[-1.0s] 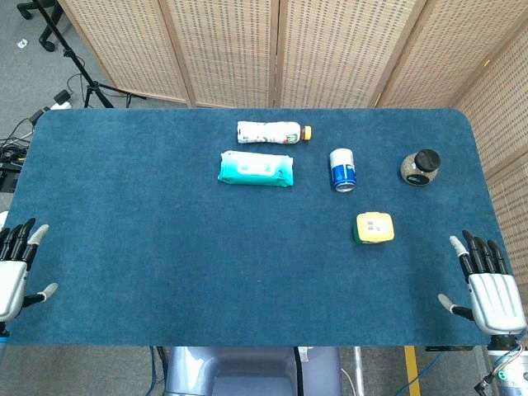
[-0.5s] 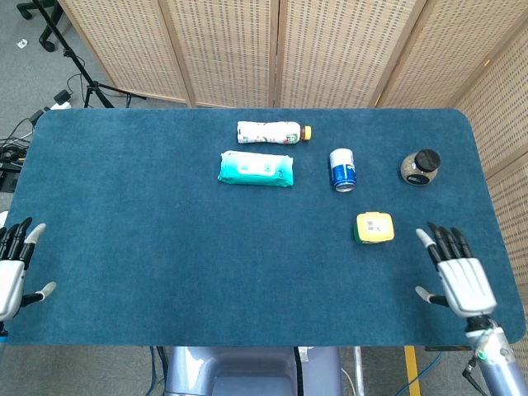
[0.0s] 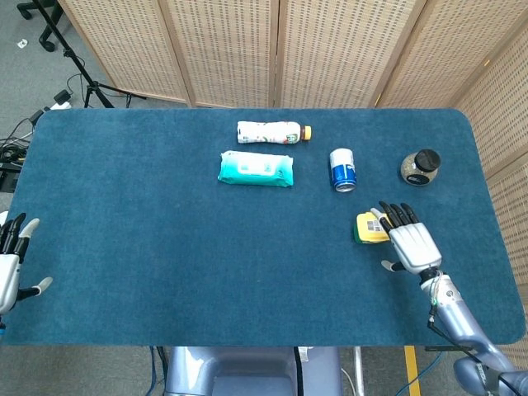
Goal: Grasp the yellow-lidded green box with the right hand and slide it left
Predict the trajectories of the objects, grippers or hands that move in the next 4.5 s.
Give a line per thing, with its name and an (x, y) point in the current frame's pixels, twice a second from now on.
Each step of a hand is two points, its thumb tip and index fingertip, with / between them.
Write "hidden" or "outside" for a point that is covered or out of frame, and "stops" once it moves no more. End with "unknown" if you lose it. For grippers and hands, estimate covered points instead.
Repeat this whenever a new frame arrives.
yellow-lidded green box: (374, 228) (374, 228) (365, 231) (352, 259) (356, 255) (355, 247) (355, 247) (352, 245) (351, 255) (361, 277)
right robot hand: (383, 262)/(372, 210) (384, 250)/(374, 203) (374, 248)/(369, 212) (365, 271)/(358, 239) (367, 261)/(365, 228) (370, 264)/(369, 209) (354, 270)/(344, 219) (351, 262)/(346, 225) (350, 271)/(346, 236) (360, 290)/(355, 256)

